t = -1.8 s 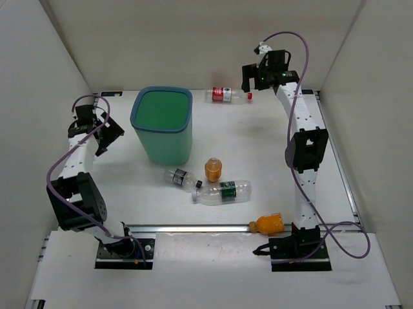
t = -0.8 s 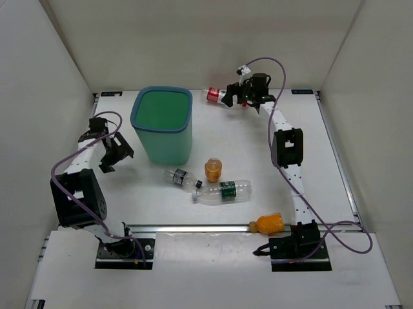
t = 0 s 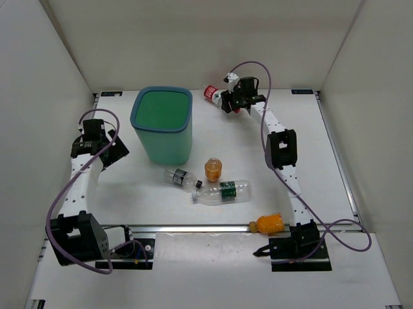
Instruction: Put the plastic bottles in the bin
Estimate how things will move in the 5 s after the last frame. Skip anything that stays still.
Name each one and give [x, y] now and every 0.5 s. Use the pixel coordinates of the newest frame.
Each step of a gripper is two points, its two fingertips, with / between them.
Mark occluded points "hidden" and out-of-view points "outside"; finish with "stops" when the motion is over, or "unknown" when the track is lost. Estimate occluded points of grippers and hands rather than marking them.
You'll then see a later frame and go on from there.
clear bottle with red label: [220, 98] [224, 62] [189, 57] [149, 88] [162, 114] [169, 123] [173, 125] stops
small orange bottle: [213, 169] [213, 169] [213, 169] [213, 169] [213, 169] [213, 169] [213, 169] [213, 167] [212, 166] hidden [159, 120]
robot's left gripper: [105, 167]/[124, 155] [103, 163]/[122, 150] [111, 153]/[132, 142] [122, 151]/[144, 144] [129, 148]/[152, 146] [179, 160]/[198, 169] [202, 164]/[220, 174] [208, 165]/[220, 172] [207, 121]/[223, 127] [142, 101]/[160, 98] [149, 107]/[172, 106]
robot's right gripper: [223, 107]/[231, 103] [226, 81]/[234, 76] [197, 68]/[202, 58] [159, 102]/[164, 94] [157, 106]/[165, 94] [222, 91]/[241, 85] [272, 130]/[292, 136] [269, 131]/[288, 135] [238, 156]/[256, 146] [224, 191]/[232, 171] [223, 196]/[227, 174]

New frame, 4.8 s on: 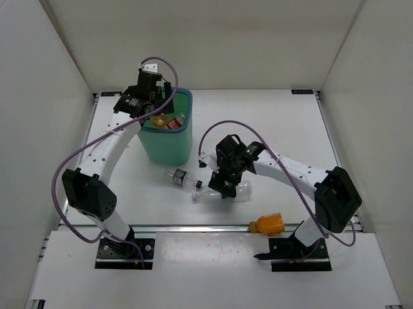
clear bottle with green label: [223, 192] [221, 191] [232, 172] [232, 135] [202, 103] [174, 118] hidden hidden hidden hidden hidden
small clear bottle with black label: [183, 178] [183, 178] [182, 178] [182, 178] [182, 178] [182, 178] [182, 178] [183, 179] hidden [196, 170] hidden
robot's left gripper: [145, 109]/[168, 107] [154, 123]/[177, 124] [149, 144]/[171, 146] [150, 153]/[172, 156] [149, 182]/[170, 183] [149, 181]/[170, 183] [168, 169]/[187, 176] [174, 168]/[192, 178] [174, 182]/[186, 190] [197, 159]/[209, 167] [168, 96]/[184, 98]
robot's right gripper: [224, 195]/[229, 174] [220, 196]/[224, 177] [220, 194]/[224, 183] [235, 149]/[244, 137] [173, 84]/[176, 68] [146, 107]/[149, 90] [178, 99]/[186, 88] [245, 121]/[264, 114] [258, 147]/[278, 145] [255, 190]/[276, 189] [257, 206]/[283, 210]

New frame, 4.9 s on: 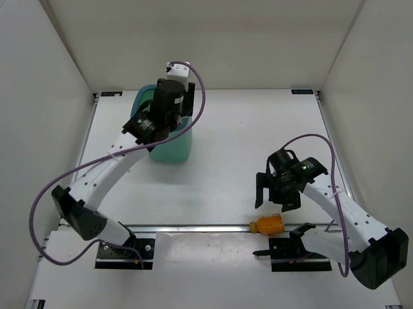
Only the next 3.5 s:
orange juice bottle: [268, 224] [268, 224] [268, 224] [270, 223] [269, 220] [247, 146] [192, 87] [167, 117]
robot's left gripper: [173, 97]/[189, 100] [148, 102]/[170, 102] [155, 97]/[179, 97] [146, 102]/[171, 102] [138, 108]/[164, 107] [171, 160]/[191, 169] [139, 186]/[160, 179] [116, 167]/[136, 156]
robot's right gripper: [257, 206]/[282, 209] [254, 210]/[279, 216] [252, 224]/[277, 234] [260, 214]/[284, 223] [263, 213]/[273, 216] [240, 140]/[255, 141] [180, 77]/[194, 72] [151, 96]/[170, 86]

